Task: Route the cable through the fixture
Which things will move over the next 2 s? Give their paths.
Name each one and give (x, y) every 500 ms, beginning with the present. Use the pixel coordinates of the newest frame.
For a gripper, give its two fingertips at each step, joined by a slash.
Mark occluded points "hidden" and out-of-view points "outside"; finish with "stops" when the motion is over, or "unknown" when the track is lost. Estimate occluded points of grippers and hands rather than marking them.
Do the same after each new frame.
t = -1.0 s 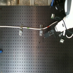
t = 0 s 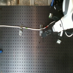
white cable with colored marks: (30, 29) (29, 29) (30, 28) (31, 28) (31, 28)
robot gripper: (57, 20)/(58, 21) (56, 21)/(57, 22) (58, 22)/(59, 23) (60, 22)/(60, 23) (60, 22)/(60, 23)

